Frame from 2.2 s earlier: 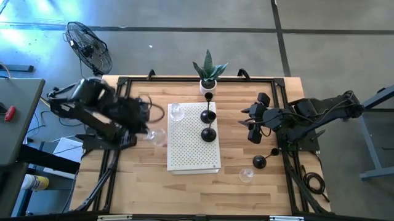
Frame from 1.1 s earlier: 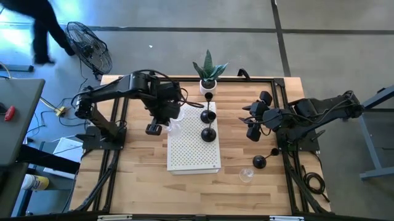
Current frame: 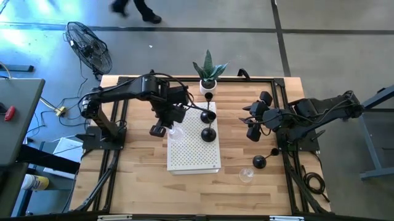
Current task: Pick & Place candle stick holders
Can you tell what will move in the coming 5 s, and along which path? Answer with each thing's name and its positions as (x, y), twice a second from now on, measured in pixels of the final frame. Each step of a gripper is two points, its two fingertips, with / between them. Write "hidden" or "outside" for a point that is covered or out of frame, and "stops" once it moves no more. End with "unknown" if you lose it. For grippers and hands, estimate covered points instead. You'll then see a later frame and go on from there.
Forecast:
robot's left gripper: (172, 128)/(171, 129) (173, 127)/(172, 128) (173, 125)/(172, 127) (173, 125)/(172, 127) (176, 125)/(175, 127) (178, 120)/(177, 123) (178, 105)/(178, 109) (176, 118)/(175, 121) (175, 126)/(174, 129) (176, 124)/(174, 127) (176, 122)/(175, 125)
robot's right gripper: (239, 118)/(242, 110) (239, 118)/(242, 110) (239, 118)/(243, 110) (240, 118)/(243, 110) (239, 118)/(243, 110) (240, 118)/(243, 110) (240, 118)/(243, 110) (239, 125)/(242, 116) (247, 127)/(250, 119) (267, 138)/(271, 134) (278, 143)/(284, 141)

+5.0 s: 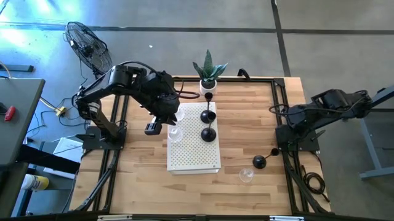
black metal candlestick holder: (265, 158) (265, 158) (265, 158) (265, 158) (265, 158) (265, 158) (266, 158) (264, 154) (256, 151) (245, 153) (236, 152)
robot's right gripper: (278, 143)/(284, 141) (276, 142)/(282, 140) (277, 149)/(283, 147) (276, 153)/(282, 150) (274, 149)/(281, 145) (273, 150)/(278, 146) (272, 149)/(273, 148) (273, 147)/(274, 147) (269, 144)/(269, 143) (260, 147)/(260, 147) (245, 151)/(245, 151)

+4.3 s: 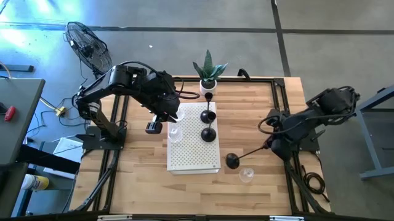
black metal candlestick holder: (248, 154) (240, 152) (231, 150) (223, 149) (222, 147) (220, 146) stops
robot's left gripper: (177, 119)/(176, 123) (177, 119)/(176, 123) (176, 121)/(175, 124) (174, 130)/(173, 132) (181, 144)/(179, 147) (205, 156)/(203, 159) (219, 148)/(218, 151) (223, 149)/(223, 152) (223, 143)/(223, 147) (226, 145)/(227, 148) (224, 150)/(224, 154)
robot's right gripper: (264, 146)/(264, 145) (248, 152)/(248, 152) (245, 146)/(245, 146) (239, 140)/(239, 139) (236, 139)/(236, 138) (236, 138)/(236, 138) (235, 138)/(235, 138) (234, 139)/(234, 138) stops

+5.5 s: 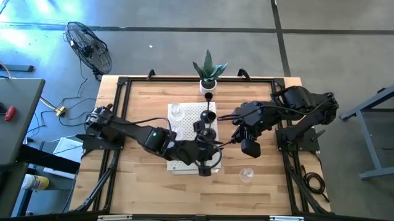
robot's left gripper: (222, 143)/(223, 147) (223, 143)/(224, 147) (223, 141)/(223, 145) (224, 143)/(224, 147) (225, 145)/(226, 148) (225, 146)/(225, 146) (225, 145)/(225, 146) (224, 146)/(224, 146) (227, 144)/(227, 144) (231, 144)/(231, 144) (229, 152)/(229, 153)
robot's right gripper: (233, 140)/(233, 139) (232, 140)/(232, 139) (232, 141)/(232, 140) (232, 141)/(232, 140) (231, 142)/(231, 141) (231, 142)/(231, 140) (231, 143)/(231, 140) (236, 142)/(236, 136) (245, 140)/(244, 134) (251, 142)/(250, 136) (251, 142)/(251, 136)

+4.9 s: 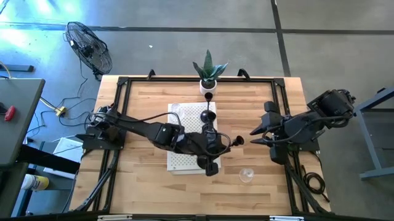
black metal candlestick holder: (220, 152) (213, 159) (210, 162) (215, 158) (211, 157) (212, 155) (213, 155) (214, 156) (213, 153) stops
robot's left gripper: (230, 150)/(230, 150) (218, 162)/(218, 163) (221, 153)/(221, 153) (231, 151)/(231, 152) (217, 151)/(218, 152) (221, 148)/(221, 149) (221, 156)/(221, 156) (223, 153)/(223, 153) (220, 151)/(220, 152) (220, 147)/(220, 147) (219, 148)/(219, 148)
robot's right gripper: (251, 142)/(251, 136) (253, 142)/(253, 135) (257, 146)/(256, 139) (277, 167)/(274, 160) (283, 172)/(279, 165) (284, 172)/(280, 165) (284, 172)/(280, 165) stops

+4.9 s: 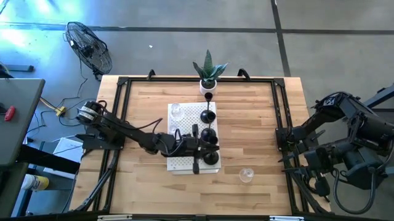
robot's left gripper: (219, 148)/(219, 148) (219, 149)/(219, 149) (219, 149)/(219, 149) (219, 149)/(219, 150) (218, 147)/(218, 151) (218, 146)/(218, 152) (217, 150)/(218, 156) (213, 147)/(214, 152) (203, 147)/(203, 153) (193, 160)/(192, 165) (187, 170)/(186, 174)

